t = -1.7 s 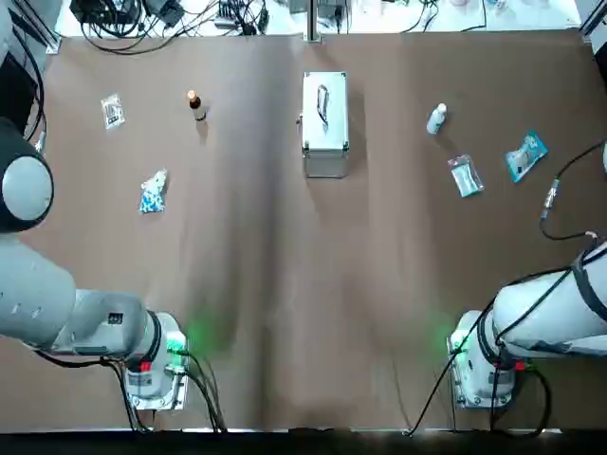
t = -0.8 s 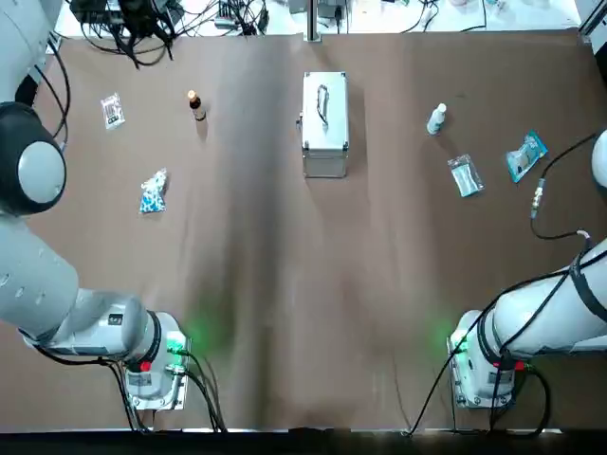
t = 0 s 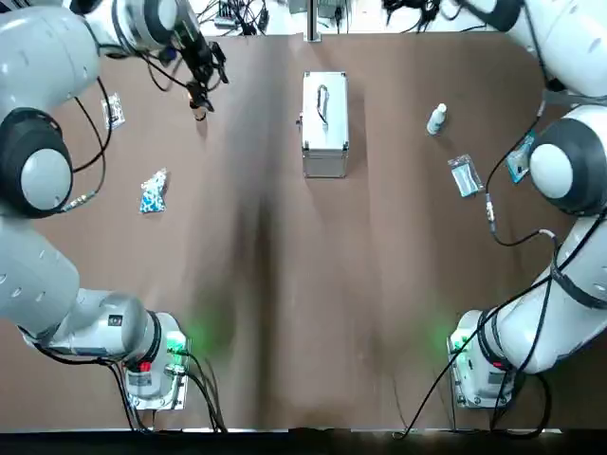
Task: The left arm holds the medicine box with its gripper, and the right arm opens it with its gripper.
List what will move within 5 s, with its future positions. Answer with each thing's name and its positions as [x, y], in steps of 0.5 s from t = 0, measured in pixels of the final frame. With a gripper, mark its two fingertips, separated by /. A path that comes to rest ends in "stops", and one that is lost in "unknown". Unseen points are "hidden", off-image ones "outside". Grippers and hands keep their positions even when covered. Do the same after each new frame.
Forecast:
left gripper: [211, 111]/[227, 82] [251, 117]/[258, 92] [286, 127]/[287, 104] [298, 138]/[300, 118] [298, 135]/[301, 118] [299, 130]/[301, 118] stops
right gripper: [387, 25]/[418, 31] [348, 59]/[377, 65] [318, 87]/[344, 93] [314, 98]/[338, 101] [314, 99]/[337, 103] [313, 103]/[337, 106] [313, 104]/[337, 107] [315, 104]/[336, 108] [320, 104]/[335, 107] [325, 104]/[334, 106] [328, 105]/[333, 106]

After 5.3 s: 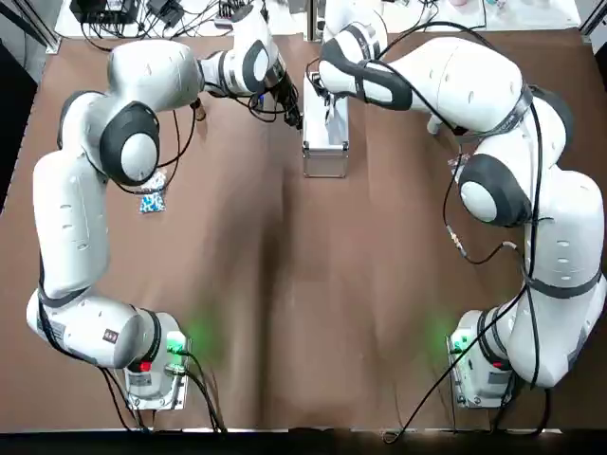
silver medicine box: [325, 124] [325, 124] [325, 124] [326, 123] [328, 119] [330, 116] [331, 116] stops
right gripper: [329, 105]/[333, 106] [329, 106]/[333, 107] [328, 105]/[331, 106] [329, 105]/[333, 106] [337, 99]/[342, 100] [353, 92]/[357, 93] [361, 91]/[364, 92] [364, 92]/[369, 93] [366, 92]/[375, 91] [373, 90]/[384, 92] [385, 81]/[401, 86]

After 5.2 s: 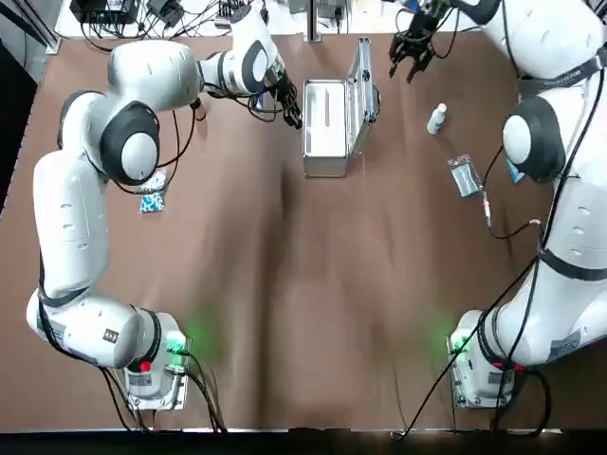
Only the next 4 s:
left gripper: [298, 129]/[301, 117] [292, 125]/[294, 105] [277, 116]/[278, 91] [244, 100]/[250, 74] [204, 78]/[218, 53] [165, 56]/[187, 32] [116, 30]/[142, 13] outside outside
right gripper: [391, 77]/[409, 82] [452, 37]/[478, 42] [489, 13]/[519, 17] outside outside outside outside outside outside

